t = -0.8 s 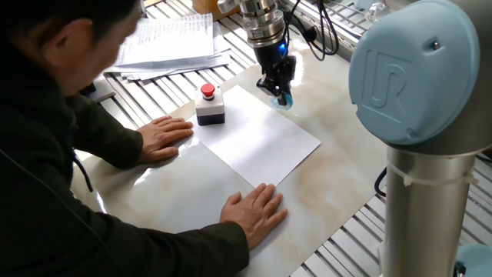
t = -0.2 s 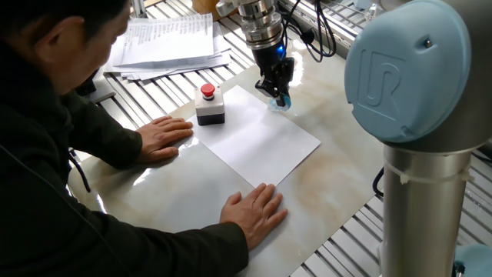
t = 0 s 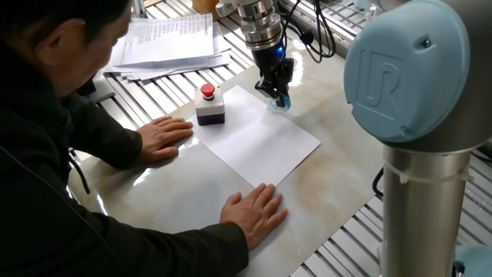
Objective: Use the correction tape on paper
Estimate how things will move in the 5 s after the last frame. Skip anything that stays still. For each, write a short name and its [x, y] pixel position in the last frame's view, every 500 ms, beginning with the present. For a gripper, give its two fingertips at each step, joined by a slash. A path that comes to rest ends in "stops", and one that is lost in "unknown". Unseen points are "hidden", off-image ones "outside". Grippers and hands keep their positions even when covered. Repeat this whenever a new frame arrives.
blue correction tape: [279, 103] [279, 105] [280, 105] [281, 106] [282, 107] [283, 107] [283, 108] [284, 109] [276, 106] [264, 104] [252, 115]
gripper: [281, 103]/[282, 103] [282, 105]/[282, 104] [282, 105]/[283, 105] [283, 106]/[284, 106] [284, 106]/[285, 106] [285, 107]/[285, 107] [286, 108]/[286, 108] [287, 109]/[287, 108] [281, 106]/[281, 106] [265, 104]/[266, 103] [246, 106]/[257, 97]

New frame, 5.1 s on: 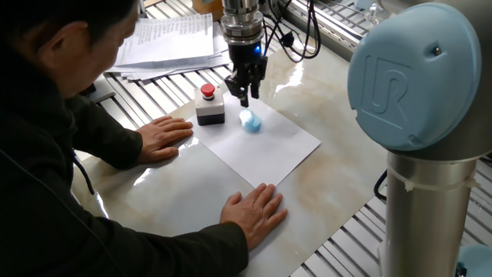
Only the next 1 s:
gripper: [244, 105]/[254, 98] [246, 97]/[246, 97] [249, 87]/[250, 86]

